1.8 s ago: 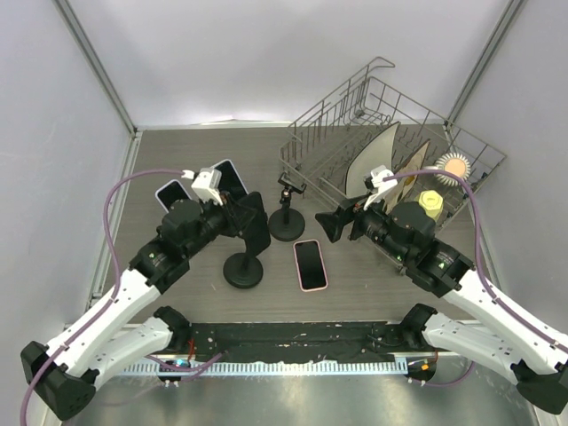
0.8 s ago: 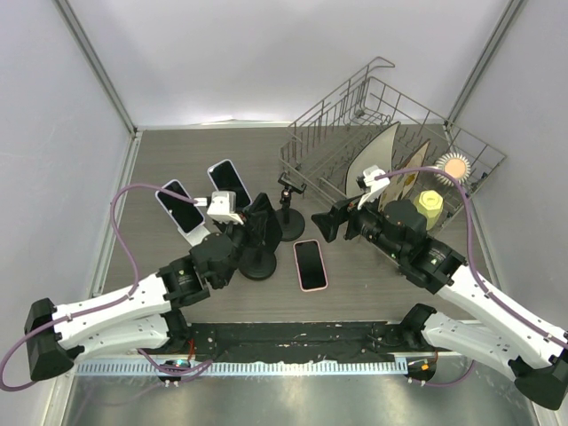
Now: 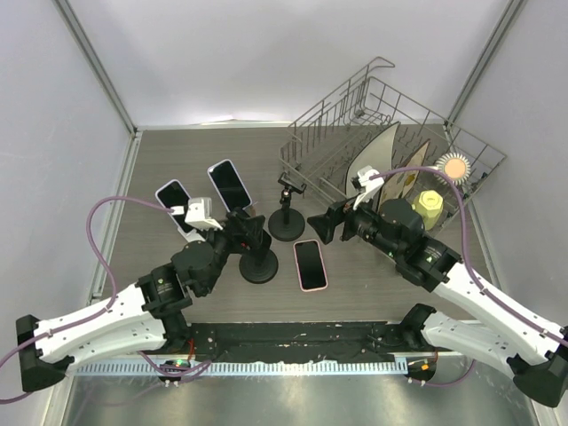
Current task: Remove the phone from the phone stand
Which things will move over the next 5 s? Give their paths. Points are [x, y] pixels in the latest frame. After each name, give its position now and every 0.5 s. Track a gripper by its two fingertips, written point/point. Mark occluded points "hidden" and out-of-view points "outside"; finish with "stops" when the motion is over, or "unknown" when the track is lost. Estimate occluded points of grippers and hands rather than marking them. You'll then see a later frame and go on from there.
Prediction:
black phone: [248, 233] [248, 233] [248, 233] [250, 232] [252, 231] [256, 233] [267, 236] [276, 239] stops
black round-base phone stand: [256, 256] [256, 256] [256, 256] [256, 256] hidden hidden [271, 260] [273, 261] stops
robot's left gripper: [237, 217]/[262, 215] [215, 202]/[246, 197] [174, 194]/[204, 183] [160, 220]/[191, 210] [153, 221]/[185, 210] [155, 221]/[186, 211] [187, 218]/[217, 217] [222, 226]/[247, 236] [243, 245]/[267, 259] [257, 233]/[278, 248] [273, 240]/[280, 246]
robot's right gripper: [310, 219]/[333, 205] [297, 226]/[319, 211] [266, 236]/[289, 215] [228, 249]/[254, 224] [222, 239]/[249, 220] [237, 230]/[253, 220] [259, 228]/[265, 224] [268, 230]/[274, 224] [268, 233]/[274, 228] stops

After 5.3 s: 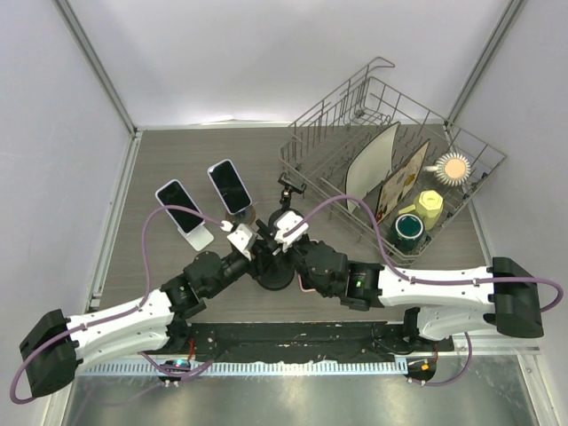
black phone: [277, 243] [276, 241] [276, 241] [280, 243] [295, 253] [296, 256] hidden hidden hidden hidden hidden
black round-base phone stand: [275, 264] [275, 265] [273, 265] [275, 269] [270, 264] [278, 267] [279, 270] [281, 271] [275, 275] [269, 277] [266, 276]
robot's left gripper: [273, 242]/[280, 248] [273, 243]/[280, 249] [270, 243]/[277, 248] [271, 245]/[278, 249] [259, 242]/[265, 243] [259, 242]/[273, 250] [275, 244]/[286, 256] [286, 249]/[287, 250] [276, 251]/[278, 254] [269, 252]/[272, 255] [268, 251]/[272, 254]
robot's right gripper: [267, 234]/[277, 225] [261, 228]/[274, 217] [262, 229]/[266, 226] [267, 231]/[271, 228] [285, 223]/[289, 221] [282, 226]/[286, 224] [274, 231]/[278, 229] [276, 231]/[279, 228] [268, 239]/[271, 235] [267, 237]/[271, 234] [268, 230]/[273, 228]

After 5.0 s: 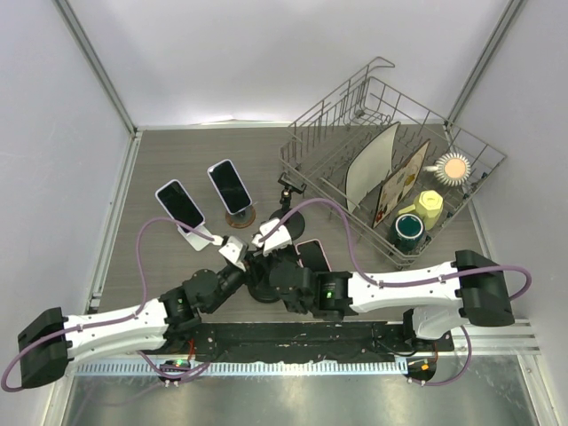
black round-base phone stand: [265, 276] [261, 268] [250, 266] stops
robot's left gripper: [268, 251]/[272, 254] [263, 248]/[266, 250] [244, 246]/[249, 247] stops
robot's right gripper: [269, 230]/[273, 228] [292, 218]/[297, 217] [308, 221]/[312, 220] [335, 242]/[339, 241] [341, 242]/[345, 241] [331, 250]/[345, 244] [328, 252]/[349, 244] [327, 249]/[351, 241] stops

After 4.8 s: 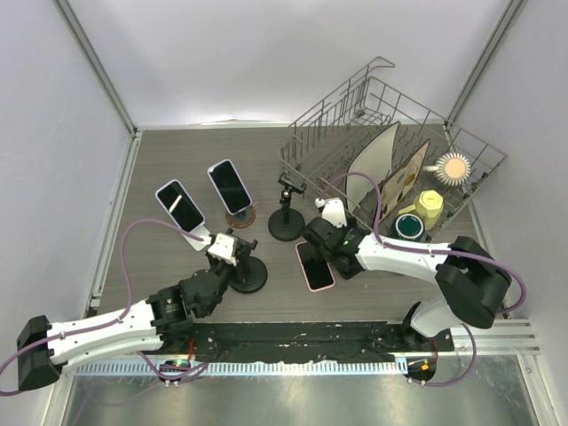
black round-base phone stand: [247, 265] [248, 265] [248, 265] [248, 266] [248, 235] [196, 168] [166, 147] [167, 156] [173, 164] stops
robot's left gripper: [244, 246]/[249, 248] [245, 246]/[250, 248] [245, 247]/[250, 248] [246, 247]/[250, 248] [249, 226]/[253, 227] [188, 134]/[193, 134] [138, 117]/[143, 116] [154, 138]/[157, 136] [154, 155]/[171, 150] [128, 150]/[157, 138] [167, 167]/[197, 151]
robot's right gripper: [326, 246]/[351, 242] [323, 247]/[347, 241] [330, 244]/[351, 240] [318, 237]/[341, 232] [316, 238]/[337, 230] [320, 240]/[342, 232] [323, 242]/[348, 233] [323, 242]/[349, 232] [322, 242]/[348, 232] [324, 239]/[350, 229] [355, 218]/[386, 214]

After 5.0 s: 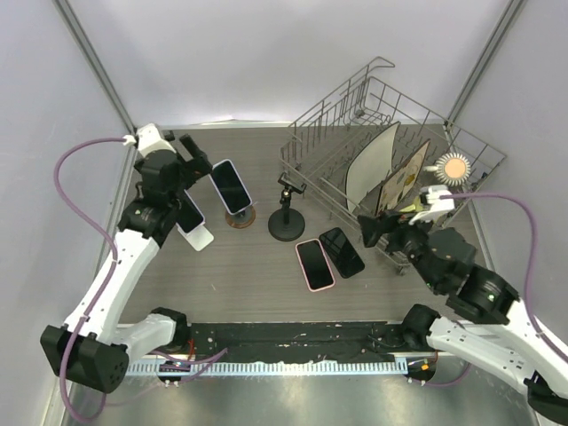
phone in lavender case: [230, 186] [230, 186] [230, 186] [230, 186] [230, 187] [230, 187] [233, 192] [242, 214] [270, 262] [279, 274] [280, 276]
robot's left gripper: [173, 169]/[203, 153] [207, 181]/[237, 167] [206, 183]/[234, 170] [212, 181]/[239, 168] [211, 185]/[238, 172] [216, 191]/[238, 180] [216, 184]/[239, 172] [228, 208]/[255, 202] [261, 263]/[287, 263] [266, 272]/[291, 269] [267, 274]/[293, 270]
robot's right gripper: [361, 216]/[393, 212] [410, 219]/[442, 220] stops

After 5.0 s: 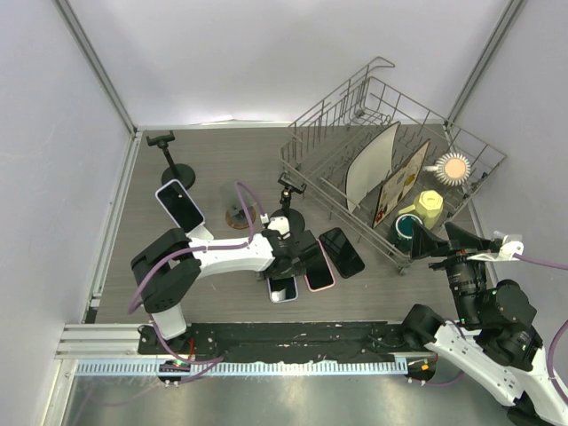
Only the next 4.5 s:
robot's left gripper: [266, 274]/[294, 270] [265, 268]/[296, 263] [211, 232]/[242, 219] [159, 220]/[184, 199] [161, 212]/[186, 192] [159, 209]/[183, 188] [162, 210]/[186, 189] [162, 209]/[186, 189] [165, 209]/[184, 193] [160, 208]/[181, 191]

